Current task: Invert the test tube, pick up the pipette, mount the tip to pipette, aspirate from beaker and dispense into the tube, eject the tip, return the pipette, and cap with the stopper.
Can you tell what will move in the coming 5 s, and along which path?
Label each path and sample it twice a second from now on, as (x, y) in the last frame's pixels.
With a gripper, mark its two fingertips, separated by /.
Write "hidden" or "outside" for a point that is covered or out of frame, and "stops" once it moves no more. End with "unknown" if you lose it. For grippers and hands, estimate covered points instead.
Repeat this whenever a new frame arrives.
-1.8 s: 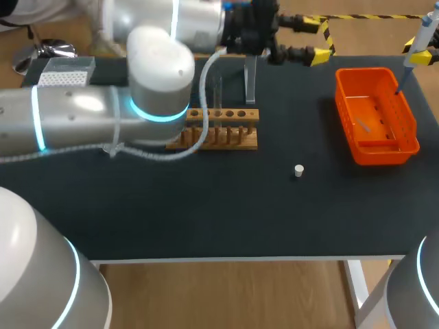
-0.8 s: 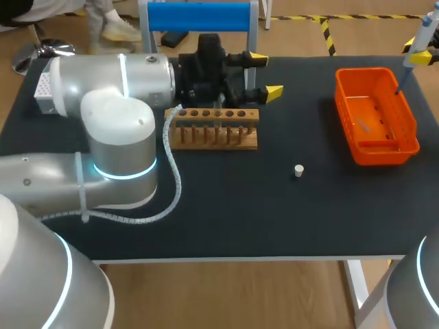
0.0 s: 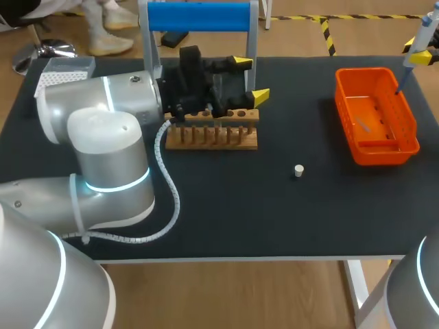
white and blue pipette: (420, 44) (420, 44) (412, 44) (405, 44) (398, 45) (367, 54) (337, 64) (306, 74) (287, 75) (268, 77) (255, 76)
robot's right gripper: (408, 57)/(402, 51) (408, 57)/(402, 51) (408, 57)/(402, 51) (408, 57)/(402, 51) (384, 59)/(378, 53) (351, 69)/(346, 62) (313, 78)/(309, 71) (291, 90)/(286, 82) (268, 93)/(264, 85) (251, 96)/(247, 88) (241, 93)/(237, 86)

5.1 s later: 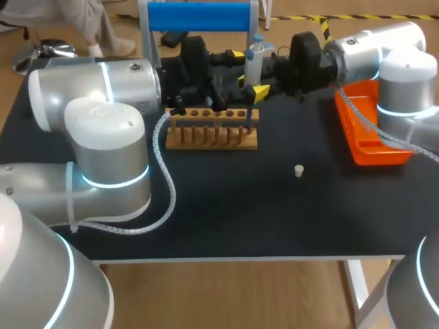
robot's left gripper: (252, 59)/(268, 86) (252, 59)/(268, 86) (256, 65)/(262, 76) (257, 66)/(262, 74) stops
robot's right gripper: (240, 93)/(236, 85) (237, 92)/(234, 84) (237, 93)/(233, 86) (239, 94)/(233, 84) (268, 99)/(251, 72) (304, 74)/(293, 49) (294, 45)/(289, 22) (276, 34)/(274, 13) (267, 33)/(266, 13) stops

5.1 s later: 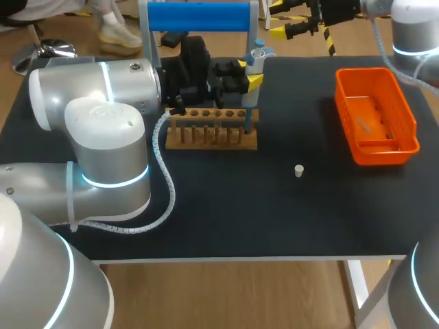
white and blue pipette: (253, 82) (253, 82) (253, 82) (253, 82) (242, 79) (210, 70) (182, 54) (172, 41) (174, 35) (175, 31) (174, 30)
robot's left gripper: (258, 68)/(262, 76) (258, 68)/(262, 76) (258, 68)/(262, 76) (258, 68)/(262, 76) (252, 69)/(256, 76) (212, 56)/(217, 62) (181, 40)/(187, 46) (173, 29)/(179, 33) (176, 23)/(183, 26) (175, 19)/(183, 22) (173, 19)/(181, 22)
robot's right gripper: (268, 33)/(266, 13) (268, 33)/(267, 13) (259, 34)/(263, 13) (251, 36)/(257, 14) stops

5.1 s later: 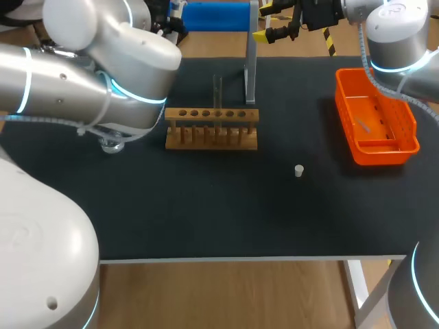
white and blue pipette: (174, 29) (170, 21) (168, 15) hidden hidden hidden hidden hidden hidden hidden hidden
robot's left gripper: (172, 19)/(180, 21) (169, 14)/(177, 17) (167, 12)/(175, 14) (165, 12)/(174, 13) (166, 11)/(175, 13) (169, 14)/(177, 16) (170, 17)/(178, 19) (170, 11)/(178, 13) (168, 10)/(177, 12) (167, 14)/(175, 15) (168, 21)/(177, 22)

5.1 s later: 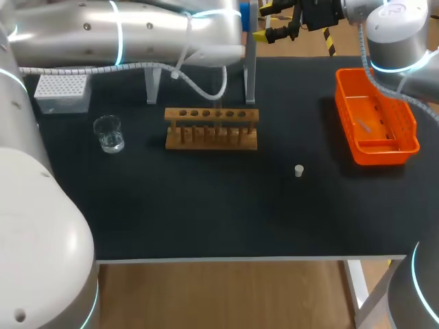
robot's left gripper: (168, 23)/(178, 24) (165, 32)/(196, 36) (166, 28)/(197, 38) (187, 26)/(210, 46) (197, 46)/(212, 69) (203, 56)/(212, 79) (206, 60)/(213, 82) (209, 65)/(217, 87) (212, 66)/(220, 88) (219, 74)/(226, 97) (223, 83)/(230, 105)

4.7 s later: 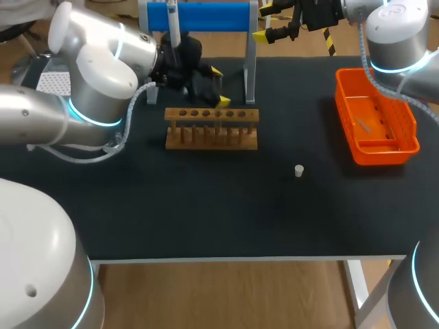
robot's left gripper: (222, 78)/(229, 100) (224, 84)/(231, 106) (226, 84)/(233, 108) stops
robot's right gripper: (251, 37)/(257, 15) (251, 37)/(257, 15) (251, 37)/(257, 15) (251, 37)/(257, 15) (251, 37)/(257, 15) (251, 37)/(257, 15) (258, 39)/(264, 17) (294, 61)/(300, 38) (322, 91)/(327, 67) (330, 94)/(335, 69) (331, 97)/(336, 72)

